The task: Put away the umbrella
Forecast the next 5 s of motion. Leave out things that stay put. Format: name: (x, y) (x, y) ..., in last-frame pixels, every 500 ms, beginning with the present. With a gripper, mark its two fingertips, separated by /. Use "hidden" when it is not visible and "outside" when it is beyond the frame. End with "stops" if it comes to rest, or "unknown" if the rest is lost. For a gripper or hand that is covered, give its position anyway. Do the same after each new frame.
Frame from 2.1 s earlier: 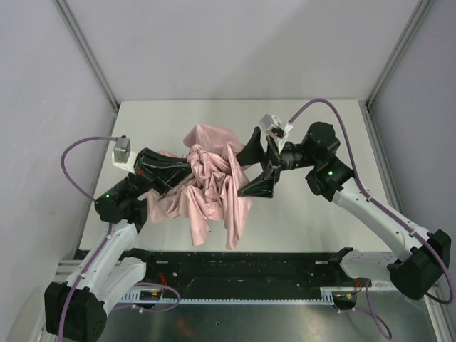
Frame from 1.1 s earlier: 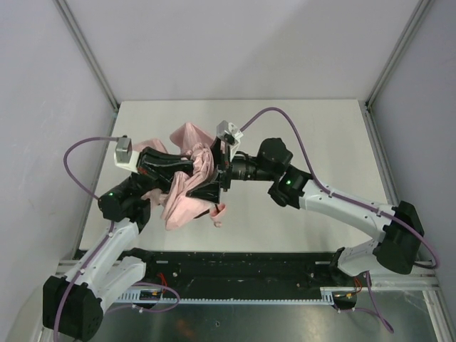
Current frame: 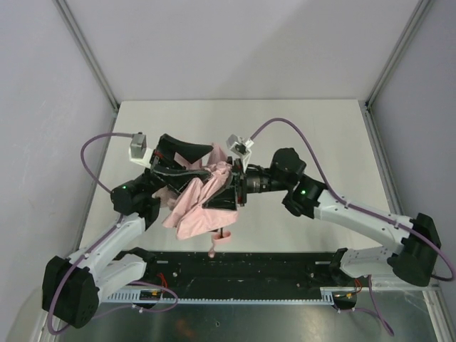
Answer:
pink folding umbrella: (199, 192) (261, 166) (344, 109) (264, 147) (246, 173) (238, 186) (238, 187) (238, 187) (240, 189) (239, 191) (239, 193)
robot's left gripper: (211, 146)/(209, 170) (198, 131)/(202, 151) (183, 150)/(194, 159) (183, 197)/(194, 188) (183, 214)/(191, 198) (191, 217)/(197, 198) (201, 208)/(209, 189) (206, 204)/(215, 186) (214, 196)/(221, 182) (205, 207)/(214, 189) (208, 208)/(217, 188)
robot's right gripper: (202, 203)/(202, 195) (257, 171)/(261, 166) (293, 126)/(301, 122) (245, 184)/(247, 178) (229, 208)/(232, 202) (218, 212)/(221, 206) (218, 211)/(220, 206) (218, 209)/(220, 205) (221, 205)/(223, 201) (219, 213)/(221, 209) (219, 215)/(221, 211)

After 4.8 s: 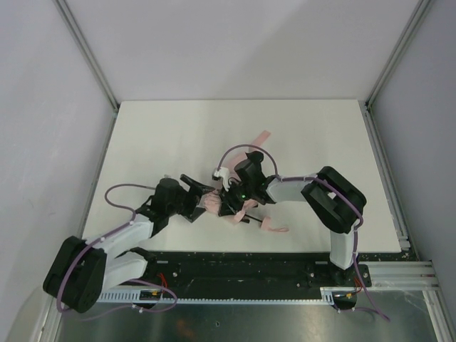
pink folding umbrella: (239, 192) (240, 193) (242, 194) (246, 196) (246, 196) (244, 202) (243, 202) (244, 202) (245, 202) (247, 202) (249, 202)
robot's left gripper: (205, 208)/(213, 188) (216, 206)/(222, 192) (218, 204)/(221, 197) (221, 206)/(224, 199) (221, 207)/(225, 200) (213, 205)/(223, 190) (203, 211)/(213, 193) (215, 212)/(226, 193) (221, 202)/(227, 193) stops
robot's right gripper: (219, 215)/(221, 211) (221, 215)/(223, 211) (223, 215)/(226, 209) (230, 211)/(244, 191) (230, 215)/(237, 203) (228, 210)/(229, 208) (227, 209)/(228, 208) (227, 209)/(228, 208) (230, 207)/(231, 206) (230, 208)/(235, 204) (228, 208)/(241, 192)

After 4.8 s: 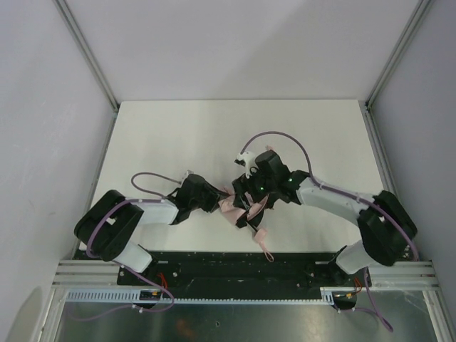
pink folding umbrella: (248, 202) (251, 202) (250, 197) (244, 197) (241, 197) (245, 197) (246, 197) (249, 195) (245, 194) (241, 193) (238, 194)
robot's left gripper: (224, 201)/(228, 195) (223, 203)/(227, 197) (218, 200)/(221, 195) (199, 204)/(210, 185) (218, 212)/(228, 193) (227, 204)/(229, 200) (228, 205)/(231, 199) (227, 206)/(229, 199) (224, 205)/(227, 198) (206, 204)/(215, 185) (207, 207)/(217, 188)
robot's right gripper: (233, 204)/(247, 192) (228, 214)/(241, 196) (229, 204)/(229, 203) (223, 202)/(224, 201) (227, 208)/(227, 207) (230, 205)/(231, 205) (229, 200)/(243, 187) (229, 214)/(241, 194) (228, 208)/(233, 201) (222, 204)/(226, 199) (223, 203)/(225, 201)

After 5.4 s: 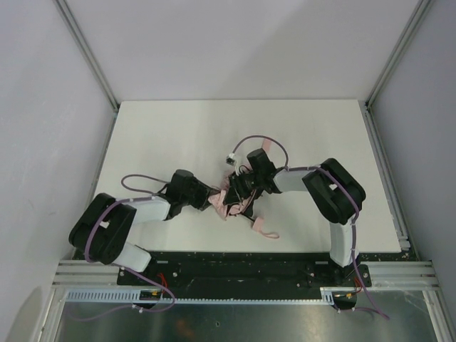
robot's left gripper: (215, 199)/(218, 192) (216, 196)/(216, 196) (215, 198)/(215, 198) (201, 203)/(209, 189) (197, 203)/(206, 184) (213, 204)/(219, 192) (219, 199)/(219, 199) (216, 202)/(216, 202) (210, 199)/(210, 199) (196, 198)/(205, 178) (207, 206)/(215, 186)
robot's right gripper: (224, 203)/(226, 201) (219, 206)/(232, 193) (218, 215)/(233, 198) (219, 204)/(224, 199) (217, 203)/(221, 199) (221, 206)/(223, 204) (221, 209)/(231, 199) (218, 225)/(232, 205) (222, 207)/(224, 205) (218, 202)/(219, 201) (220, 203)/(221, 202)

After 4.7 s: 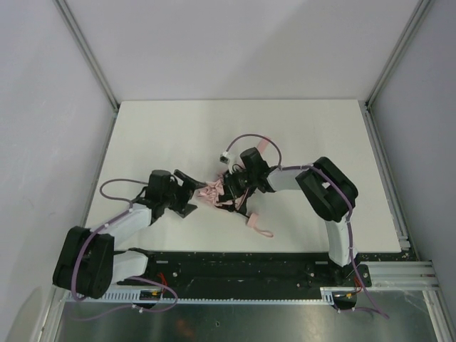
pink folding umbrella: (232, 192) (235, 192) (237, 193) (239, 192) (241, 190) (241, 186) (236, 185) (235, 185) (236, 185) (238, 188) (241, 187)
robot's left gripper: (197, 205)/(206, 185) (214, 206)/(220, 188) (217, 198)/(217, 198) (217, 198)/(218, 197) (218, 198)/(218, 198) (217, 194)/(218, 192) (193, 188)/(202, 168) (206, 204)/(216, 184) (215, 195)/(221, 184) (218, 192)/(221, 187) (218, 194)/(221, 188)
robot's right gripper: (219, 201)/(220, 200) (220, 203)/(221, 202) (222, 202)/(224, 201) (216, 209)/(228, 191) (223, 208)/(233, 191) (226, 201)/(230, 196) (223, 197)/(227, 193) (224, 198)/(226, 197) (225, 197)/(226, 196) (227, 194)/(234, 191) (215, 201)/(228, 182)

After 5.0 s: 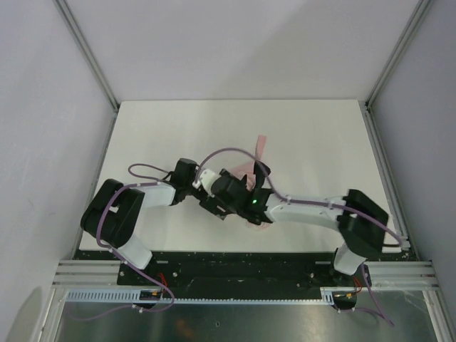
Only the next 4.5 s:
pink folding umbrella: (241, 187) (242, 186) (238, 184) (232, 181) (227, 183) (227, 184) (229, 185) stops
robot's left gripper: (218, 194)/(221, 188) (218, 194)/(221, 189) (208, 193)/(215, 181) (191, 189)/(200, 170) (198, 197)/(208, 177) (207, 193)/(216, 176) (213, 186)/(216, 180) stops
robot's right gripper: (216, 204)/(229, 184) (224, 199)/(232, 186) (221, 196)/(225, 191) (218, 191)/(222, 186) (212, 195)/(215, 192) (215, 195)/(218, 193) (217, 194)/(223, 191) (216, 191)/(231, 175) (218, 196)/(230, 180) (221, 192)/(226, 185)

